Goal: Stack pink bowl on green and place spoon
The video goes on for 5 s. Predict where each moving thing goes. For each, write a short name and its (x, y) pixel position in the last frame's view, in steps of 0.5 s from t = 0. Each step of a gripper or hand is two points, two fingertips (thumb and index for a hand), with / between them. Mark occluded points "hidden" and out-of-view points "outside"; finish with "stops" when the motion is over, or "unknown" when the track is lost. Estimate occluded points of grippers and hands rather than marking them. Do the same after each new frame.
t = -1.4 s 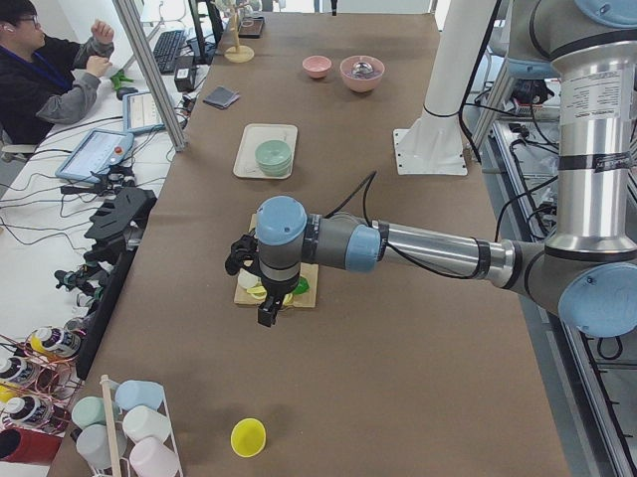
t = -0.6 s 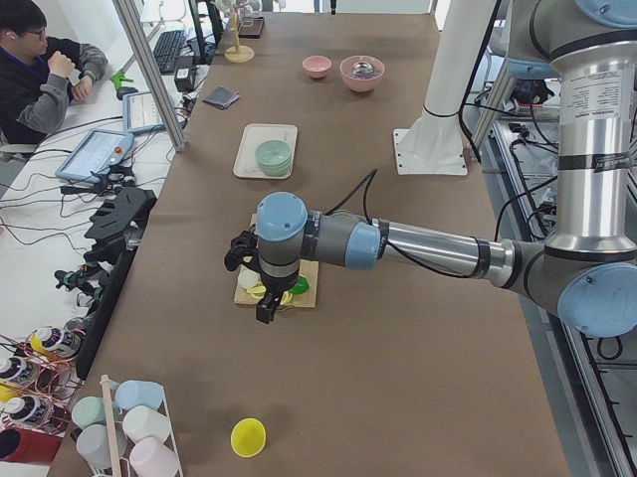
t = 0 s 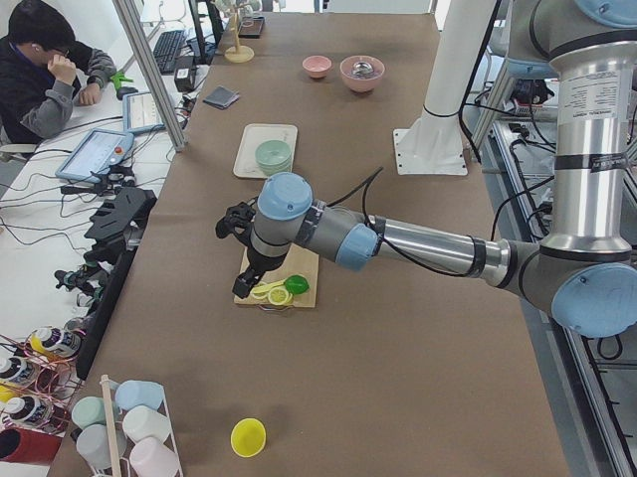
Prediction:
small pink bowl: (317, 67) (317, 67) (317, 67) (317, 67) (317, 67) (317, 67) (317, 67) (313, 68) (302, 70) (291, 76) (280, 99)
hand (person's right) on the left: (62, 59)/(58, 55) (75, 67)/(75, 68) (89, 75)/(93, 81) (96, 79)/(102, 88) (96, 80)/(102, 88) (96, 80)/(102, 88) (96, 77)/(102, 81) (97, 75)/(102, 77) (99, 78)/(104, 82) stops
robot's left gripper: (243, 293)/(268, 267) (203, 285)/(231, 260) (205, 280)/(233, 258) (207, 278)/(234, 257) stops
robot's right gripper: (329, 14)/(327, 4) (323, 12)/(320, 3) (325, 24)/(321, 18) (319, 42)/(314, 36) (316, 57)/(313, 50) (317, 65)/(315, 58) (318, 68)/(316, 62) (316, 65)/(316, 65) (313, 63)/(313, 63) (295, 73)/(295, 73) (277, 104)/(278, 103)

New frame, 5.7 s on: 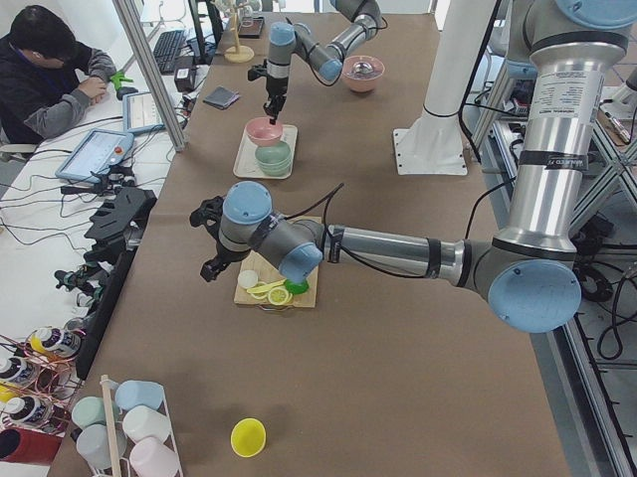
small pink bowl: (264, 131) (267, 139) (270, 146) (273, 150) stops
robot's left gripper: (213, 276)/(240, 255) (215, 278)/(241, 257) (216, 280)/(243, 258) (217, 281)/(244, 260) (217, 281)/(244, 260) (218, 282)/(245, 260) (218, 281)/(244, 258) (230, 270)/(248, 243) (249, 256)/(255, 228) (266, 250)/(268, 226) (273, 243)/(273, 222)
robot's right gripper: (275, 129)/(275, 129) (278, 140)/(278, 139) (280, 142)/(281, 142) (283, 143)/(283, 142) (284, 144)/(285, 143) (284, 144)/(285, 143) (278, 145)/(288, 136) (272, 126)/(281, 115) (268, 87)/(273, 77) (274, 55)/(276, 46) (288, 33)/(289, 25)

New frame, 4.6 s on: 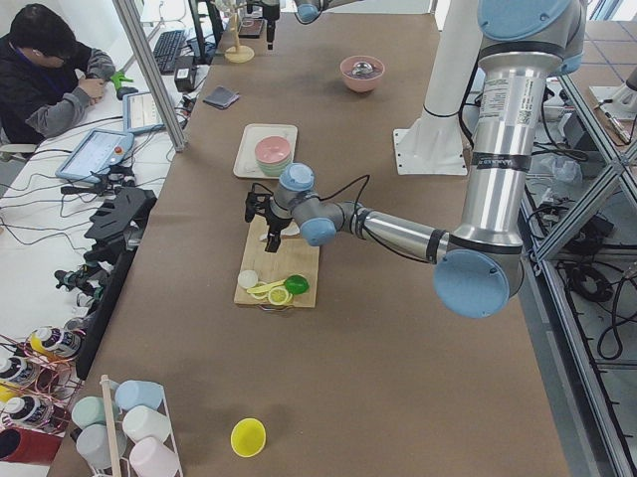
white spoon: (282, 232) (282, 232) (282, 232) (282, 232) (278, 217) (270, 181) (265, 160) (266, 148) (275, 150) (274, 151) (271, 154)
robot's left gripper: (268, 250)/(270, 226) (273, 242)/(273, 221) (276, 238)/(276, 227) (276, 237)/(276, 232) (275, 224)/(275, 220) (263, 188)/(263, 184) (254, 155)/(253, 151) (265, 154)/(264, 150) (270, 153)/(269, 150) (272, 156)/(269, 142) (260, 160)/(262, 142)
robot's right gripper: (276, 50)/(277, 42) (290, 31)/(291, 23) (297, 28)/(298, 20) (298, 28)/(299, 20) (299, 28)/(300, 20) (309, 25)/(310, 17) (317, 21)/(319, 13) stops

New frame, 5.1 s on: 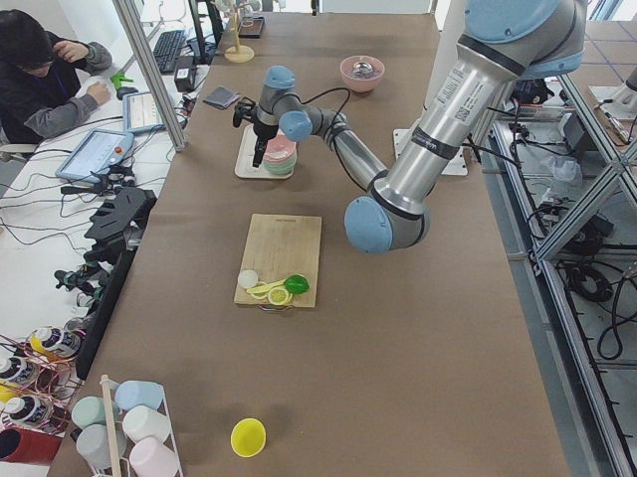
robot's left gripper: (254, 167)/(259, 149) (228, 219)/(244, 200) (220, 274)/(243, 252) (242, 303)/(260, 275) (260, 321)/(276, 290) (263, 341)/(277, 307) (260, 359)/(274, 322) (269, 359)/(283, 323) stops

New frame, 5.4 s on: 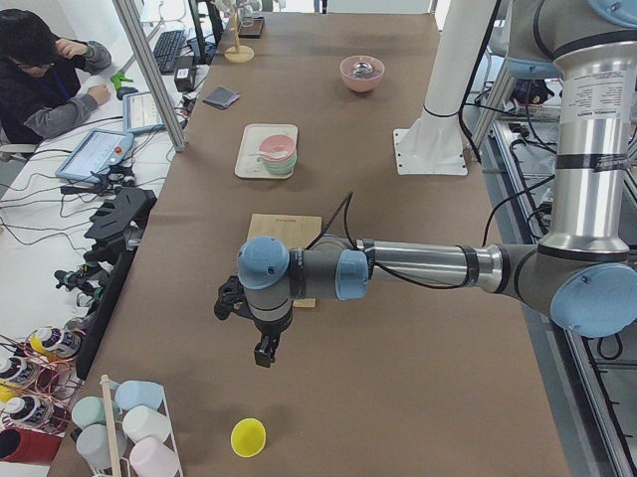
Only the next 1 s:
hand (person's left) on the right: (60, 48)/(56, 42) (63, 62)/(61, 62) (65, 76)/(66, 82)

